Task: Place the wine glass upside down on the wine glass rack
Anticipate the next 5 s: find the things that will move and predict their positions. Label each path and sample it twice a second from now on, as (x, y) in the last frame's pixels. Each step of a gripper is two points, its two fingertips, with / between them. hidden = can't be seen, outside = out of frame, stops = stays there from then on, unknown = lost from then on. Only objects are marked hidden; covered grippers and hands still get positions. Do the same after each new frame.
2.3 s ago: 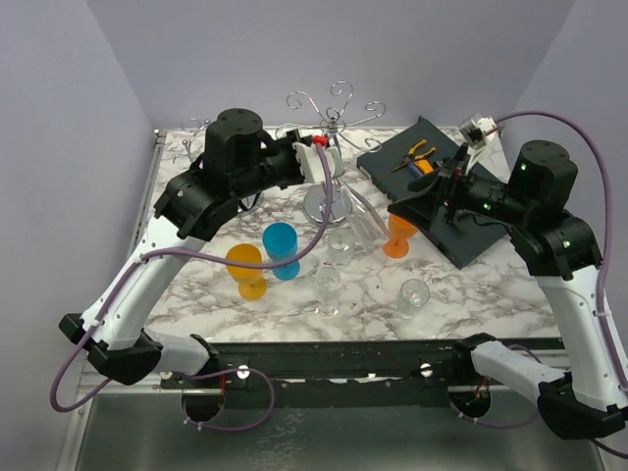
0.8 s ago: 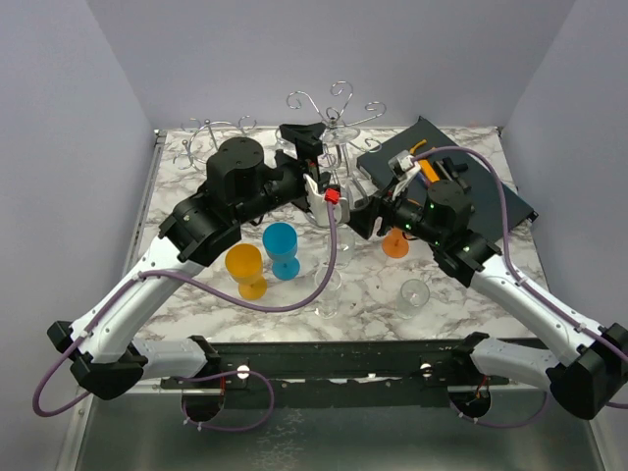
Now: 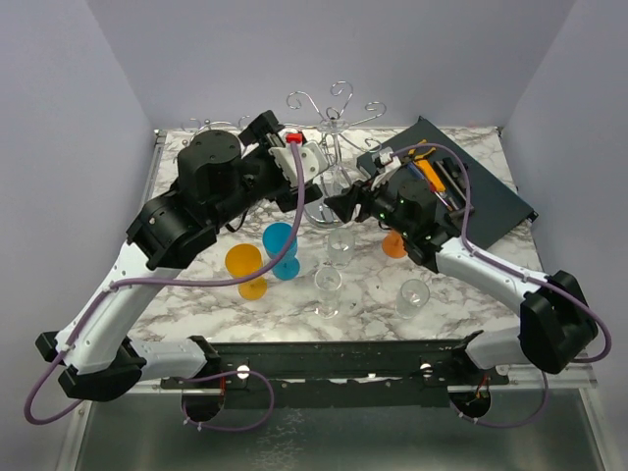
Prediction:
clear champagne flute: (337, 169) (331, 174) (327, 180) (328, 186) (329, 189) (328, 189) (328, 186) (328, 186) (327, 189) (328, 188) (329, 194)
robot's left gripper: (285, 129)/(312, 173) (290, 142)/(318, 181) (287, 134)/(319, 171) (291, 129)/(324, 164) (294, 127)/(326, 162) (295, 126)/(328, 161) (294, 106)/(330, 135) (306, 102)/(343, 123) (313, 102)/(349, 121) (319, 101)/(353, 118) (309, 95)/(342, 108)
robot's right gripper: (327, 199)/(341, 191) (312, 207)/(327, 199) (306, 207)/(321, 198) (314, 217)/(329, 206) (317, 218)/(333, 209) (320, 223)/(342, 211) (348, 186)/(376, 176) (385, 103)/(417, 107) (382, 93)/(402, 100) (375, 103)/(384, 107) (379, 110)/(381, 111)

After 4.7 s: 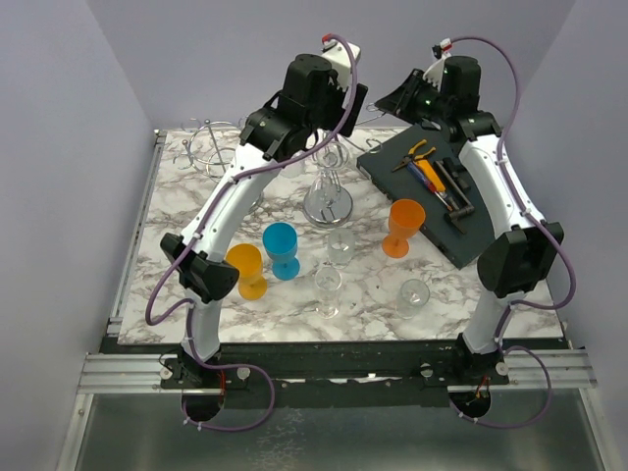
clear champagne flute: (329, 186) (329, 199) (328, 201) (330, 190) (329, 197) (329, 197) (326, 194) (316, 186) (309, 179) (302, 167) (294, 152)
robot's left gripper: (315, 97)/(350, 113) (309, 94)/(338, 105) (309, 93)/(332, 102) (301, 87)/(331, 98) (330, 109)/(359, 123) (332, 112)/(353, 122) (339, 111)/(350, 116) (336, 106)/(345, 110) (339, 107)/(344, 110) (337, 108)/(341, 110) (331, 99)/(333, 101)
robot's right gripper: (377, 106)/(379, 107) (381, 112)/(382, 113) (382, 116)/(383, 117) (383, 111)/(384, 112) (385, 111)/(386, 112) (385, 111)/(387, 112) (390, 113)/(391, 114) (391, 118)/(392, 118) (391, 125)/(392, 126) (386, 137)/(387, 138) (358, 153)/(359, 154)

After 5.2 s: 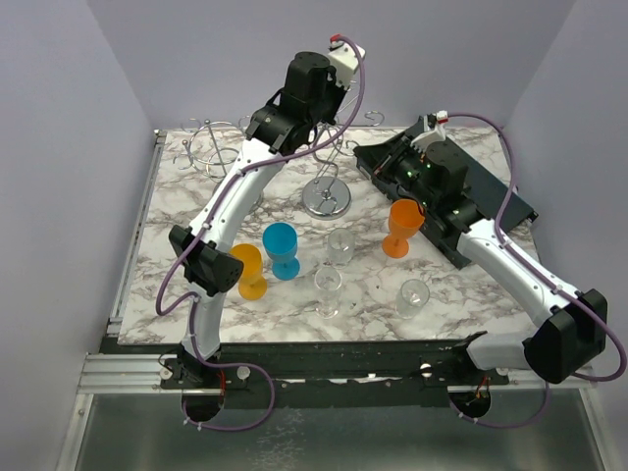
orange goblet: (402, 227) (402, 227) (402, 227) (402, 227) (402, 227) (402, 227) (402, 227) (402, 227) (402, 228) (401, 230) (413, 206)
robot's left gripper: (332, 96)/(335, 98) (321, 96)/(338, 106) (303, 87)/(330, 103) (274, 92)/(312, 111) (222, 109)/(264, 126) (210, 136)/(252, 149) (219, 153)/(258, 159) (221, 170)/(258, 177) (218, 166)/(256, 175) (217, 162)/(255, 171) (223, 161)/(261, 170)
robot's right gripper: (355, 155)/(356, 155) (347, 157)/(356, 160) (347, 157)/(366, 164) (358, 153)/(389, 159) (381, 209)/(411, 213) (377, 221)/(406, 224) (376, 219)/(408, 223) (389, 214)/(418, 219) (383, 215)/(407, 218) (396, 217)/(396, 217) (416, 193)/(416, 193)

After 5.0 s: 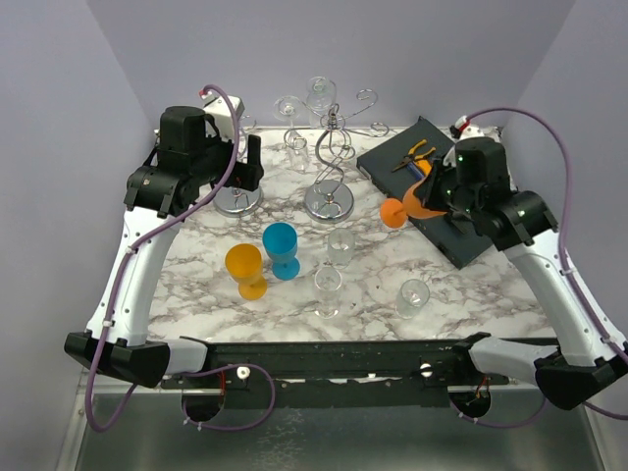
orange goblet: (414, 204) (399, 190) (357, 180) (347, 173) (347, 172) (390, 207) (393, 227) (391, 237) stops
robot's left gripper: (225, 161)/(262, 171) (244, 156)/(277, 169) (273, 174)/(301, 189) (284, 179)/(306, 191) (286, 181)/(308, 192) (274, 171)/(303, 186) (271, 170)/(301, 186) (266, 162)/(298, 179) (261, 159)/(294, 177) stops
robot's right gripper: (418, 191)/(418, 191) (413, 181)/(413, 181) (376, 169)/(376, 169) (368, 162)/(368, 162) (365, 160)/(365, 160) (393, 199)/(393, 199) (395, 218)/(396, 218) (371, 210)/(392, 207) (344, 215)/(360, 212) (337, 207)/(349, 205) (338, 203)/(360, 199)

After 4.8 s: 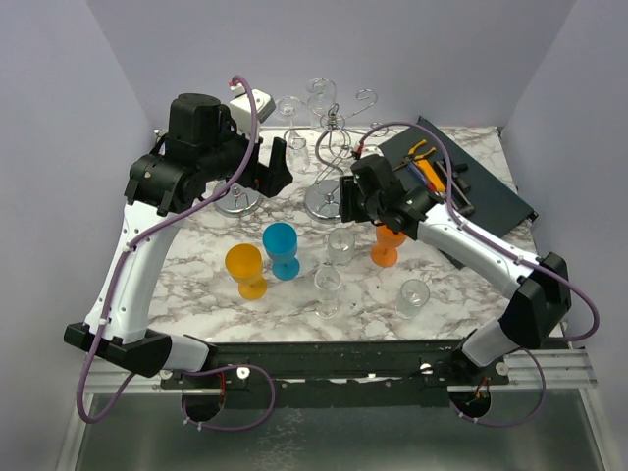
short clear wine glass: (339, 249) (339, 249) (339, 249) (339, 249) (337, 249) (344, 231) (340, 208) (322, 194) (312, 194) (300, 191) (293, 190)
robot's left gripper: (260, 159)/(292, 178) (259, 159)/(291, 177) (258, 161)/(291, 180) (258, 161)/(291, 180) (258, 162)/(291, 181) (259, 165)/(290, 185) (272, 173)/(299, 193) (277, 186)/(301, 205) (290, 193)/(295, 198) (281, 179)/(283, 183) (273, 161)/(273, 161)
robot's right gripper: (340, 211)/(357, 208) (342, 198)/(366, 194) (341, 253)/(359, 252) (342, 243)/(360, 247) (343, 241)/(355, 244) (365, 249)/(366, 249) (361, 192)/(362, 192) (338, 181)/(339, 181) (329, 184)/(330, 184) (318, 208)/(340, 202) (304, 218)/(329, 202)

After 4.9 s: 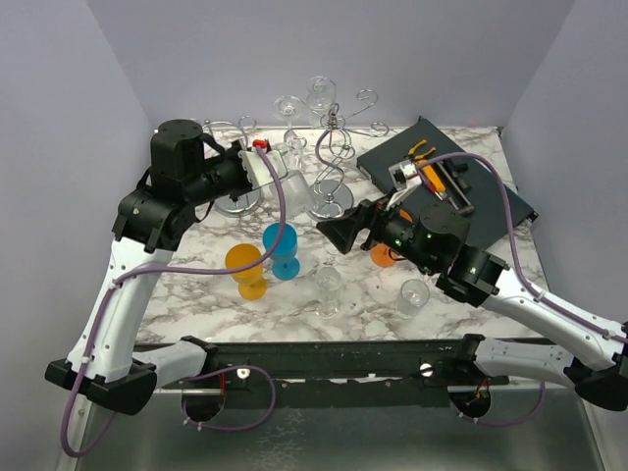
short clear wine glass: (291, 189) (289, 190) (287, 195) (287, 196) (292, 191) (303, 181) (311, 168) (307, 161) (304, 154) (302, 148) (299, 144)
robot's left gripper: (270, 162)/(270, 162) (273, 168)/(273, 169) (277, 177)/(277, 177) (279, 176)/(279, 176) (275, 152)/(280, 184) (246, 130)/(268, 173) (233, 135)/(261, 175) (230, 137)/(258, 177) stops
robot's right gripper: (318, 223)/(343, 211) (282, 221)/(305, 199) (277, 220)/(301, 195) (275, 222)/(296, 197) (279, 210)/(298, 194) (287, 198)/(308, 186) (296, 183)/(318, 172) (291, 175)/(313, 166) (289, 170)/(311, 162) (286, 161)/(309, 153) (283, 158)/(306, 151)

